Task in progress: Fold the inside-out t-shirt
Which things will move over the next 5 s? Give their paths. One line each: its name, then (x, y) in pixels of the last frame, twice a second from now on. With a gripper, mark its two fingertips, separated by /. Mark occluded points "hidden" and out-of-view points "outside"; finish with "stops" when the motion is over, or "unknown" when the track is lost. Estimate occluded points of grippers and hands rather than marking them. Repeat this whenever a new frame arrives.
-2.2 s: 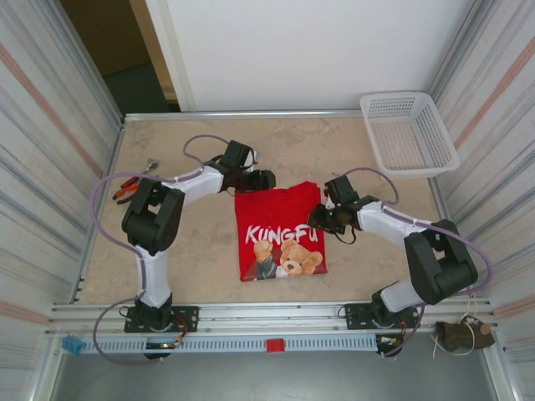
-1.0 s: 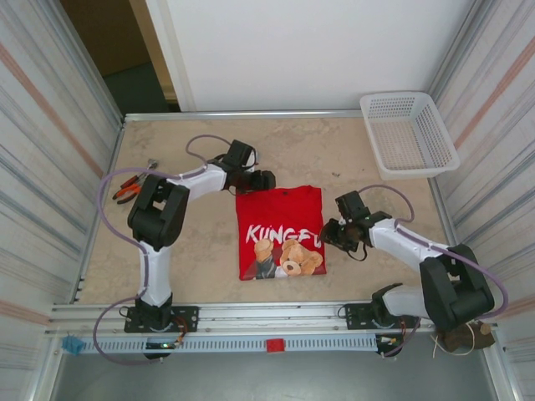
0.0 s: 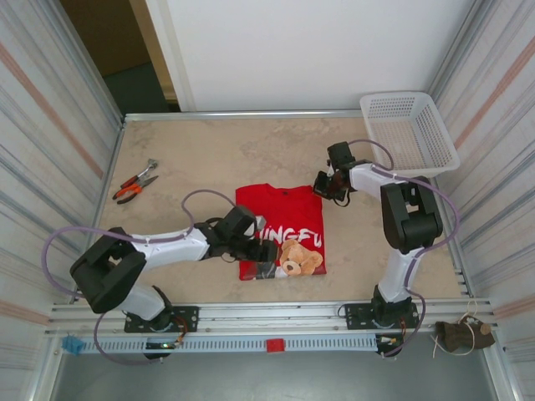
red printed t-shirt: (280, 232) (280, 232) (280, 232) (280, 232) (280, 232) (280, 232) (281, 232) (282, 232) (282, 232) (282, 231) (278, 208)
robot's left gripper: (259, 255)/(276, 256) (259, 252)/(277, 253) (302, 253)/(317, 259) (295, 263)/(310, 269) (239, 182)/(258, 176) (235, 196)/(248, 191) (234, 199)/(248, 193) (249, 197)/(263, 193) (254, 197)/(264, 193) (260, 197)/(261, 196) (259, 184)/(260, 184)
robot's right gripper: (317, 193)/(317, 193) (318, 181)/(327, 185) (306, 188)/(312, 191) (305, 182)/(311, 186) (319, 168)/(333, 176) (318, 184)/(332, 192) (312, 192)/(326, 199) (304, 191)/(317, 197) (299, 191)/(305, 194) (299, 193)/(300, 194) (302, 184)/(302, 184)

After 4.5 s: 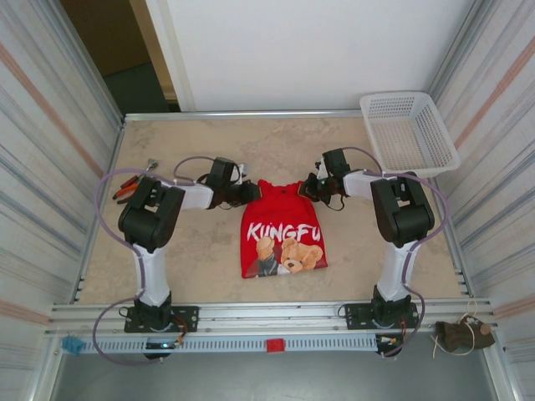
red printed t-shirt: (282, 231) (278, 208) (273, 185) (272, 157) (267, 210) (267, 216) stops
robot's left gripper: (260, 196)/(262, 196) (259, 185)/(260, 185) (253, 156)/(254, 156) (248, 121)/(249, 121) (240, 218)/(241, 218) (239, 204)/(240, 204) (225, 199)/(243, 198) (240, 203)/(259, 202) (234, 223)/(252, 218) (247, 186)/(265, 184) (240, 191)/(256, 186)
robot's right gripper: (299, 193)/(300, 194) (302, 185)/(302, 185) (300, 157)/(300, 158) (302, 122)/(302, 123) (300, 219)/(301, 219) (299, 200)/(299, 200) (297, 198)/(308, 200) (289, 202)/(289, 202) (288, 217)/(289, 217) (287, 194)/(289, 195) (285, 203)/(287, 204)

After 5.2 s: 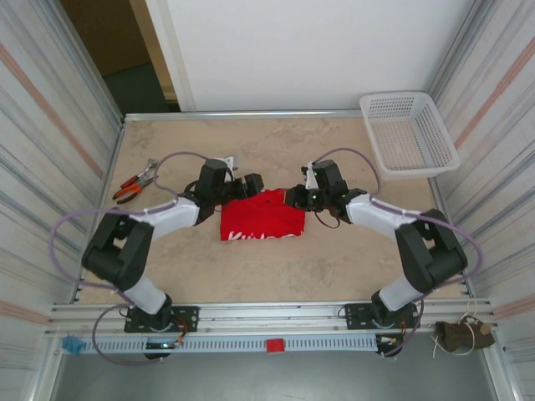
red printed t-shirt: (262, 215) (263, 216) (263, 216) (246, 203) (227, 190) (210, 176) (206, 176) (209, 171) (209, 159) (206, 153) (203, 153)
robot's left gripper: (245, 186)/(262, 182) (242, 225)/(261, 221) (250, 204)/(268, 200) (252, 219)/(271, 211) (213, 186)/(231, 174) (189, 174)/(206, 160) (217, 171)/(239, 168) (227, 180)/(248, 175) (234, 156)/(250, 144) (221, 148)/(236, 136) (217, 126)/(240, 117)
robot's right gripper: (285, 199)/(287, 199) (287, 230)/(289, 231) (297, 203)/(303, 205) (325, 191)/(340, 197) (330, 195)/(345, 202) (330, 198)/(345, 205) (326, 195)/(341, 203) (328, 196)/(343, 203) (331, 202)/(347, 210) (333, 203)/(349, 211) (334, 195)/(359, 205)

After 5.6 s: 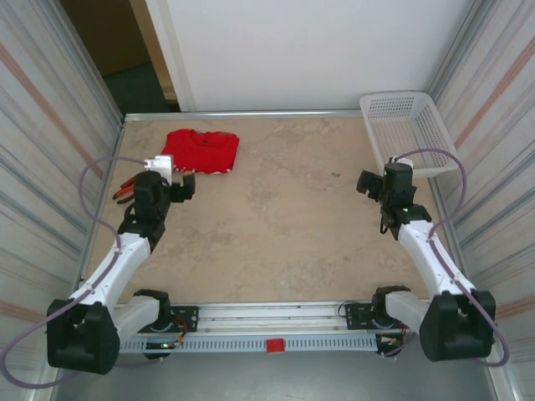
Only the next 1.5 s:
robot's left gripper: (156, 172)/(188, 174) (160, 193)/(189, 194) (160, 186)/(189, 187) (163, 184)/(191, 185)
robot's right gripper: (368, 177)/(398, 186) (365, 193)/(394, 197) (359, 184)/(387, 188) (359, 186)/(387, 189)

